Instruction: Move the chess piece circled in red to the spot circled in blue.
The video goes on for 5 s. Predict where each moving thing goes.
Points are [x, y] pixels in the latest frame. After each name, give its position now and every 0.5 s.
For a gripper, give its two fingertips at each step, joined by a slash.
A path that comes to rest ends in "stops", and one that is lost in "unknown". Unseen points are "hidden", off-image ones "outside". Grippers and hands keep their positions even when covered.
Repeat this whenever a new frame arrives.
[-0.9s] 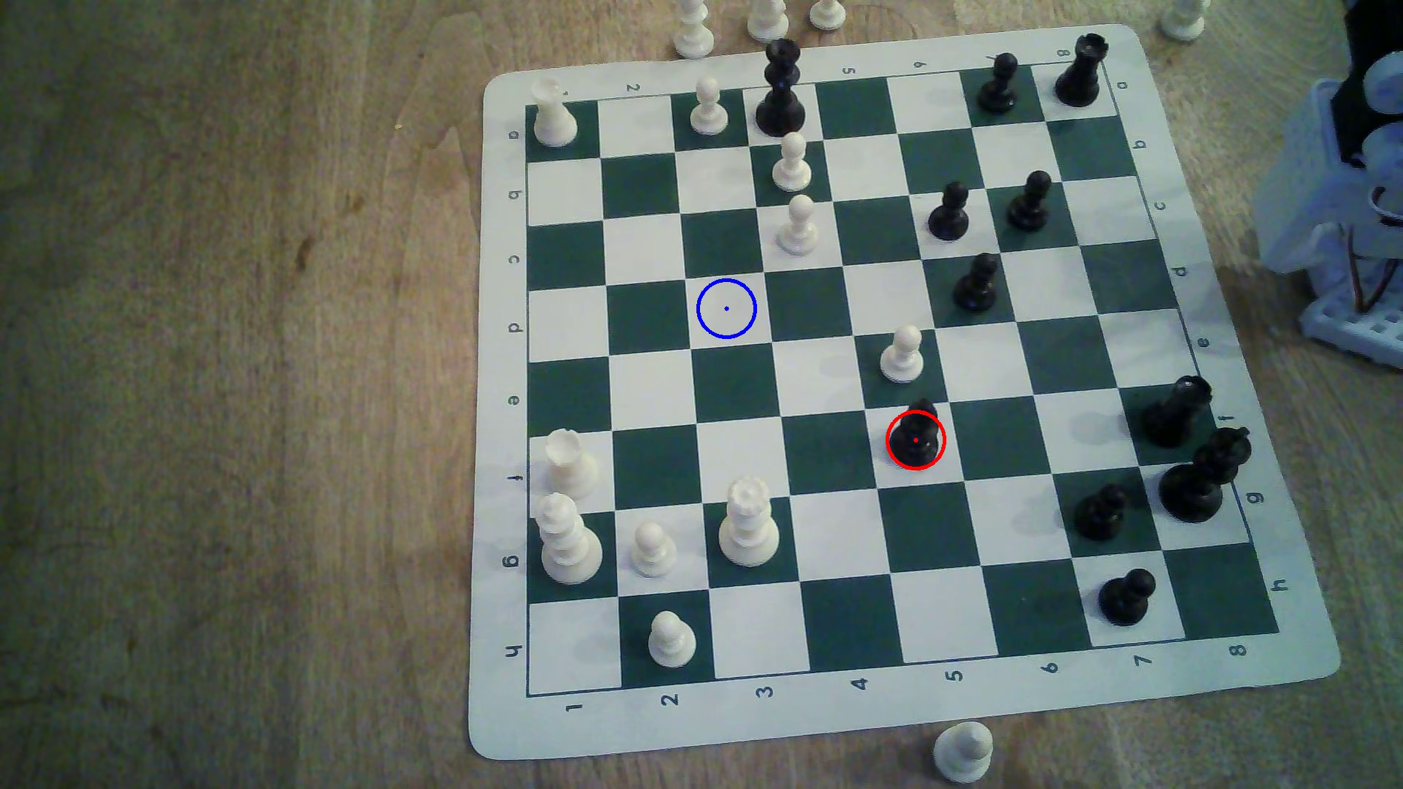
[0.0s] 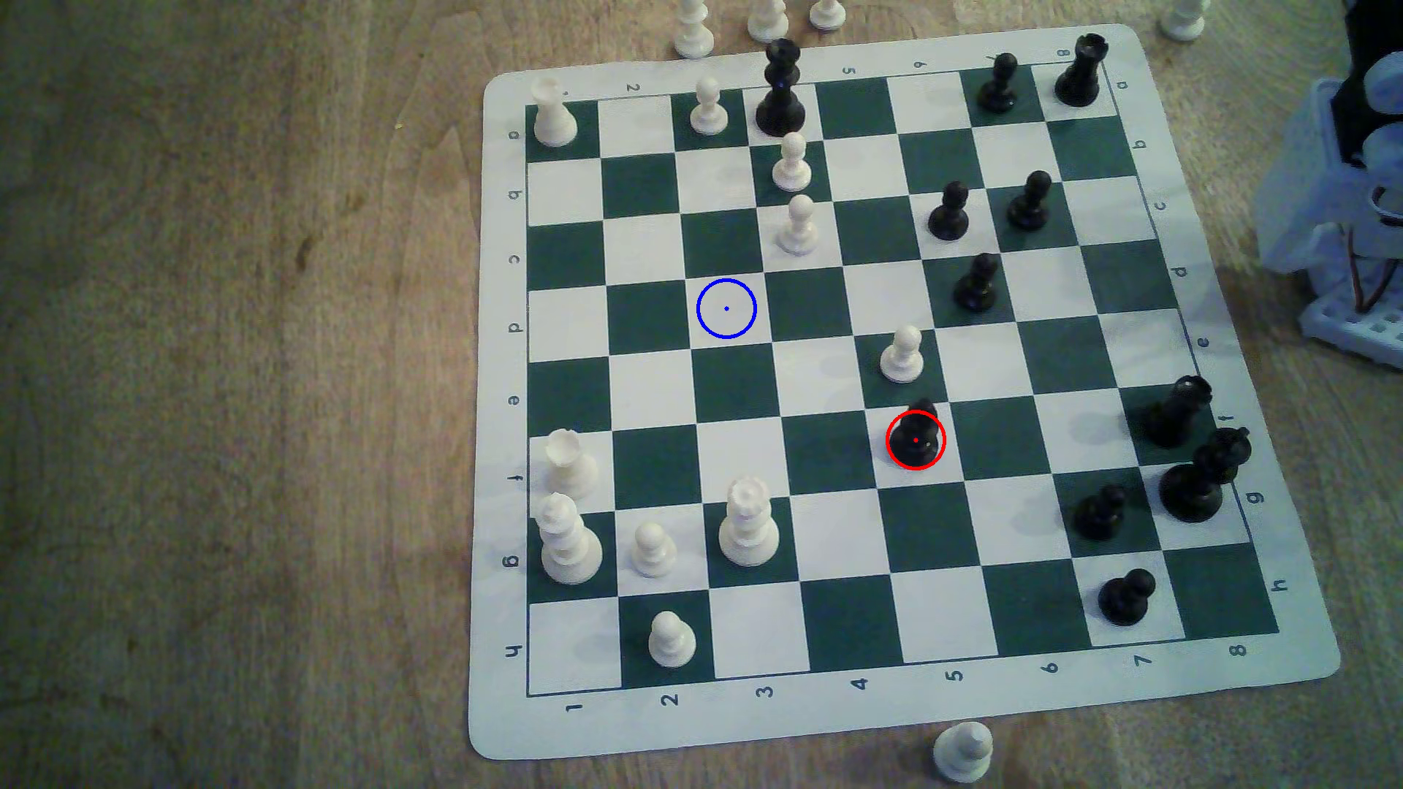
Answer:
black chess bishop: [916, 434] [916, 434] [916, 434] [916, 434] [916, 434] [916, 434] [916, 434] [916, 434] [916, 434] [915, 433] [888, 404]
gripper: outside outside [992, 155]/[977, 120] [996, 321]/[975, 289] [973, 383]/[949, 342] [996, 395]/[972, 353] [976, 429]/[945, 376] [923, 431]/[899, 382] [928, 460]/[904, 415] [916, 462]/[905, 440] [919, 462]/[911, 448]

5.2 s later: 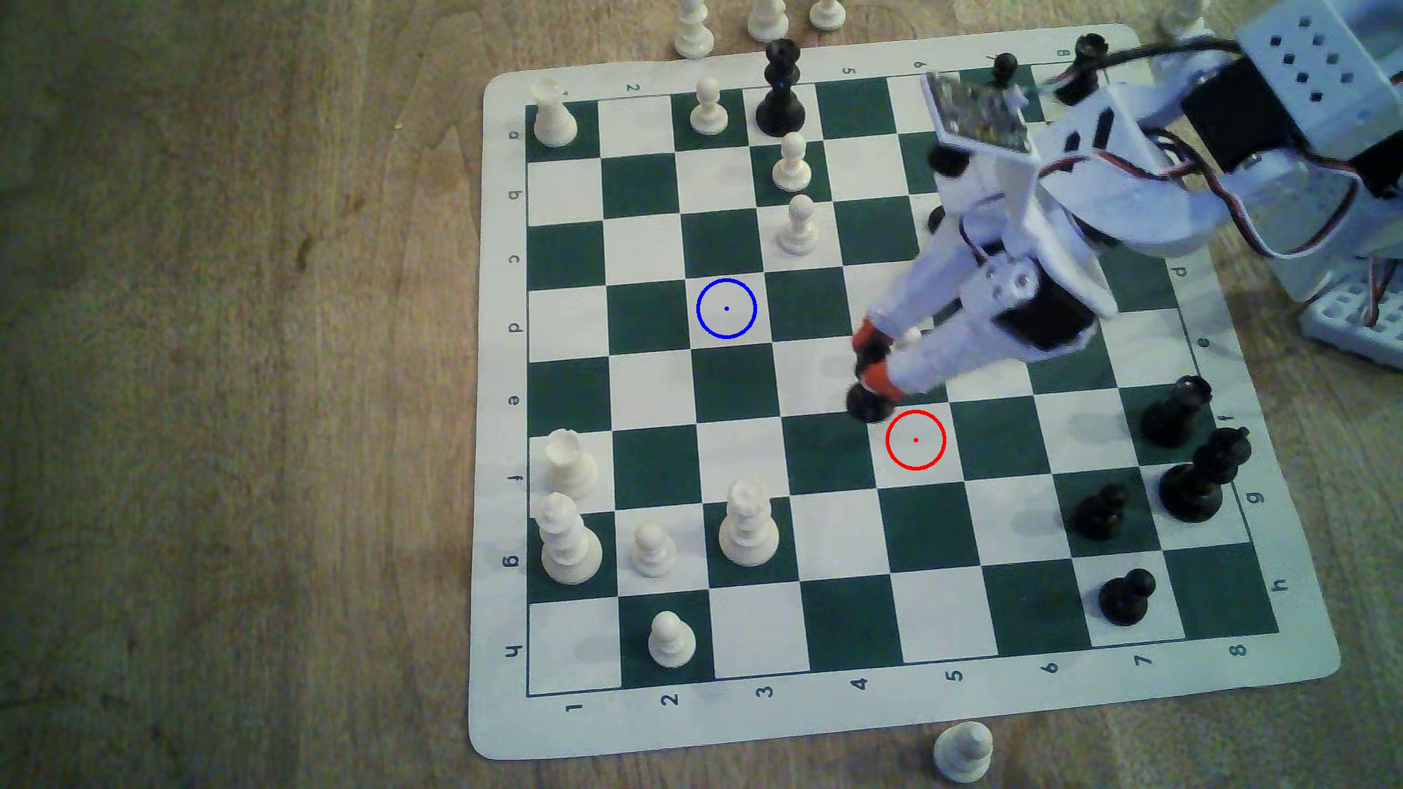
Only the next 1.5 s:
black chess bishop: [870, 386] [759, 293] [731, 281] [724, 290]
gripper: [863, 404]/[858, 389] [740, 308]/[738, 293] [718, 297]/[716, 283] [709, 316]/[707, 302]

